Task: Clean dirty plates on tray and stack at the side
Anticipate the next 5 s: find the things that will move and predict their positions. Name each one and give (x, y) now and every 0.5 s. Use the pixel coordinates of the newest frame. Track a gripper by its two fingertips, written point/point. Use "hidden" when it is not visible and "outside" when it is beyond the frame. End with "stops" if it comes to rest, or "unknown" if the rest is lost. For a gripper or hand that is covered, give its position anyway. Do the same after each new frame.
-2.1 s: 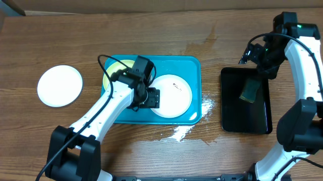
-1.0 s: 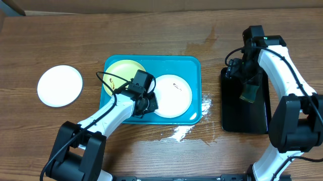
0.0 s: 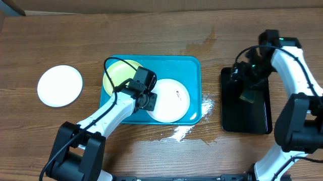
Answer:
black water tray: (246, 101) (244, 100) (242, 99) (239, 98) (236, 95) (236, 95) (236, 95) (236, 94) (231, 91) stops
green and yellow sponge: (250, 90) (248, 90) (246, 90) (243, 89) (240, 86) (239, 86) (239, 86) (238, 85) (232, 82) stops
robot's left gripper: (144, 100)/(151, 102) (149, 104)/(157, 105) (148, 105)/(157, 107) stops
robot's right gripper: (228, 82)/(245, 88) (212, 93)/(220, 94) (212, 85)/(216, 85) (212, 76)/(213, 76) (209, 68)/(210, 68) (207, 66)/(211, 66) (208, 71)/(214, 71) (206, 70)/(212, 71) (195, 65)/(204, 65) (208, 63)/(220, 63) (227, 76)/(240, 78)

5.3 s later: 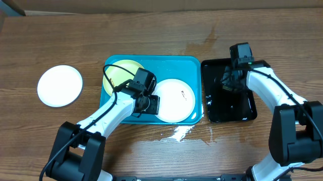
white plate with a stain: (174, 101) (174, 101) (174, 101) (174, 101) (174, 101) (174, 101) (174, 101) (174, 101) (172, 101) (168, 100) (165, 100)
green and yellow sponge: (230, 81) (230, 86) (231, 88) (231, 88) (230, 88) (230, 88) (230, 88) (229, 89) (228, 91) (229, 89) (223, 88)
robot's left gripper: (146, 107)/(158, 108) (146, 107)/(158, 108) (146, 107)/(158, 108) (146, 107)/(158, 108) (146, 107)/(158, 108) (145, 106)/(156, 105) (148, 105)/(153, 104) (152, 103)/(152, 103) (149, 104)/(149, 104) (145, 100)/(145, 100) (142, 99)/(142, 99)
robot's right gripper: (226, 79)/(239, 82) (226, 85)/(236, 88) (224, 86)/(238, 88) (223, 85)/(237, 88) (222, 84)/(239, 86) (222, 86)/(237, 88) (217, 85)/(239, 89) (220, 86)/(234, 88) (225, 89)/(230, 90) (229, 85)/(230, 85) (230, 86)/(231, 86)

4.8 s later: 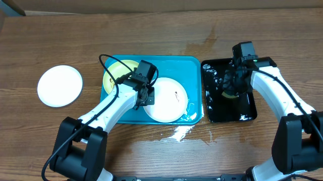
green and yellow sponge: (230, 88) (212, 87) (189, 93) (174, 99) (171, 99) (172, 100) (173, 101) (173, 100) (172, 95) (174, 89) (174, 86)
robot's right gripper: (230, 86)/(231, 86) (226, 85)/(226, 86) (182, 95)/(183, 95) (170, 98)/(170, 98) (165, 102)/(177, 99) (169, 105)/(177, 103) (173, 106)/(174, 106) (173, 103)/(173, 103) (173, 98)/(173, 97) (175, 93)/(175, 93) (175, 91)/(175, 91)

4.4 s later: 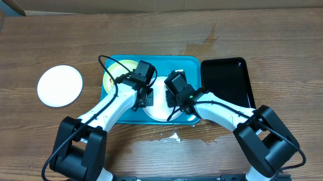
white plate with a stain: (164, 99) (164, 100) (164, 100) (164, 100) (164, 103) (164, 104) (164, 104) (162, 99) (156, 84) (161, 68) (161, 56)
green and yellow sponge: (174, 89) (174, 87) (174, 84) (173, 80) (170, 68) (201, 55) (225, 65) (227, 80) (225, 84) stops
robot's left gripper: (142, 102)/(142, 102) (142, 102)/(142, 102) (142, 102)/(142, 102) (142, 103)/(142, 103) (141, 104)/(141, 104) (141, 104)/(142, 104) (142, 103)/(142, 103) (142, 97)/(142, 97) (134, 79)/(134, 79) (143, 65)/(143, 65) (146, 57)/(146, 57)
robot's right gripper: (174, 94)/(175, 94) (175, 92)/(175, 92) (175, 87)/(175, 87) (173, 84)/(173, 84) (171, 72)/(171, 72) (192, 55)/(192, 55) (235, 72)/(235, 72) (219, 83)/(240, 89) stops

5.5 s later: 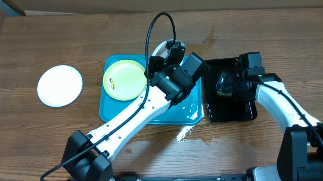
white plate with a stain: (166, 57) (150, 62) (88, 73) (54, 85) (60, 85) stops
robot's left gripper: (151, 59)/(151, 59) (118, 63)/(118, 63) (47, 91)/(47, 91) (38, 101)/(38, 101) (38, 103)/(48, 88) (84, 91)/(96, 81) (145, 81)/(148, 80) (143, 76)/(151, 77) (137, 70)/(143, 68) (138, 67)/(143, 65) (142, 66)/(142, 66)

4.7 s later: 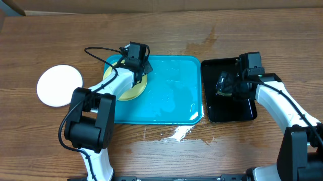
yellow plate: (125, 80) (126, 80) (127, 79) (129, 79) (129, 79) (130, 78) (131, 77) (129, 76) (139, 76) (154, 79) (161, 91)
robot's left gripper: (140, 67)/(143, 66) (144, 67)/(144, 67) (166, 84)/(167, 84) (147, 69)/(153, 68) (143, 72)/(148, 70) (145, 70)/(150, 68) (147, 66)/(151, 64) (149, 68)/(149, 68) (158, 68)/(158, 68) (179, 92)/(179, 92) (171, 100)/(176, 104)

